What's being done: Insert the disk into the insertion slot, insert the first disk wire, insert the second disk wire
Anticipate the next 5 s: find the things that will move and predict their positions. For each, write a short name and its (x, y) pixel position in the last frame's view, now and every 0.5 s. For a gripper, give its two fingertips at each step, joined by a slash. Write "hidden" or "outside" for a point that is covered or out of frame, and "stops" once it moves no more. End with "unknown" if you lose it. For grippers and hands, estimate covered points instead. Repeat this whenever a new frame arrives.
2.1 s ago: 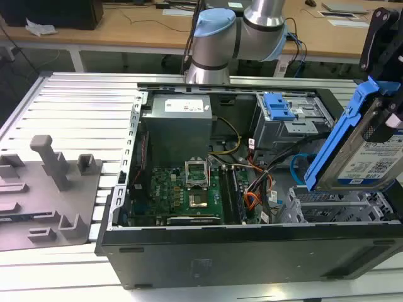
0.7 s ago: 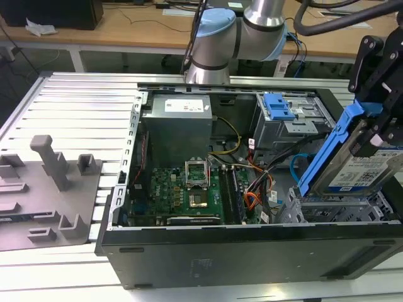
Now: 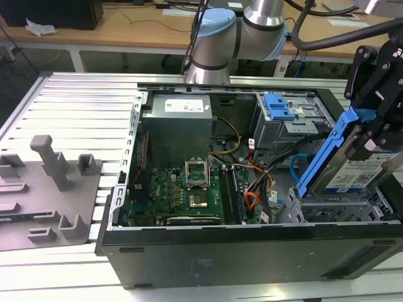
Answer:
hard disk in blue caddy: (359, 158) (355, 163) (351, 167) (347, 172) (343, 178) (342, 180) (334, 190) (320, 208) stops
gripper: (344, 141)/(354, 157) (340, 146)/(350, 162) (337, 150)/(346, 167) (333, 157)/(341, 173) (330, 161)/(338, 176) (328, 165)/(335, 180) (327, 164)/(336, 181) (328, 167)/(334, 179) (331, 173)/(331, 173) (333, 173)/(334, 174) (339, 178)/(339, 179)

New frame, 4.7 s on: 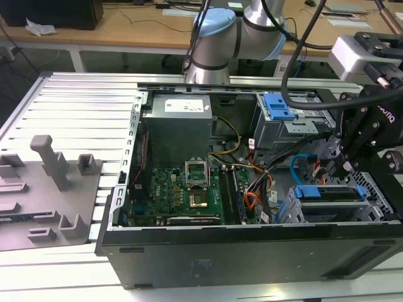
gripper: (337, 174)/(337, 174) (339, 180)/(339, 180) (341, 182)/(341, 182) (341, 182)/(341, 182) (345, 182)/(345, 182) (344, 176)/(344, 176) (342, 172)/(346, 180) (338, 165)/(346, 179) (331, 152)/(338, 166) (325, 153)/(332, 165) (323, 156)/(329, 169)

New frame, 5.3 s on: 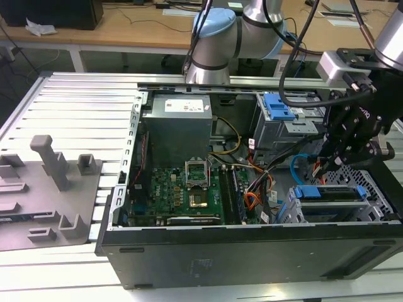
red and orange power cable with black connector: (321, 171) (321, 172) (322, 173) (324, 175) (326, 178) (328, 179) stops
gripper: (323, 156)/(329, 169) (325, 161)/(327, 165) (328, 166)/(329, 169) (336, 175)/(338, 178) (341, 181)/(343, 185) (342, 183)/(344, 187) (341, 185)/(343, 189) (341, 187)/(343, 191) (340, 185)/(344, 193) (346, 176)/(350, 184) (357, 166)/(357, 167)

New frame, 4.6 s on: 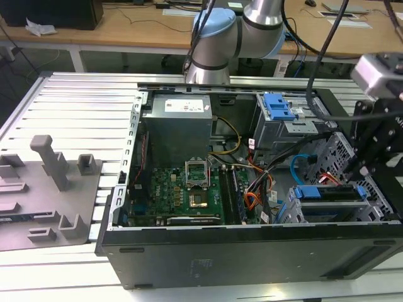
gripper: (349, 172)/(353, 180) (357, 165)/(357, 166) (349, 166)/(349, 166) (340, 167)/(340, 167) (340, 167)/(340, 167) (339, 167)/(340, 167) (338, 165)/(340, 169) (336, 162)/(342, 173) (330, 157)/(336, 167) (321, 154)/(326, 165) (317, 151)/(323, 161)

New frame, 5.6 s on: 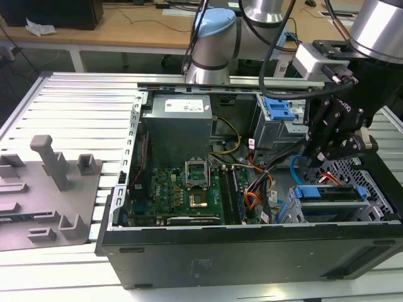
blue SATA data cable: (301, 165) (301, 167) (302, 168) (302, 169) (303, 170) (311, 170) (315, 172) stops
gripper: (306, 155)/(312, 165) (306, 157)/(312, 166) (309, 160)/(310, 163) (312, 169)/(314, 172) (311, 171)/(313, 174) (323, 172)/(325, 175) (332, 181)/(334, 185) (333, 183)/(334, 186) stops

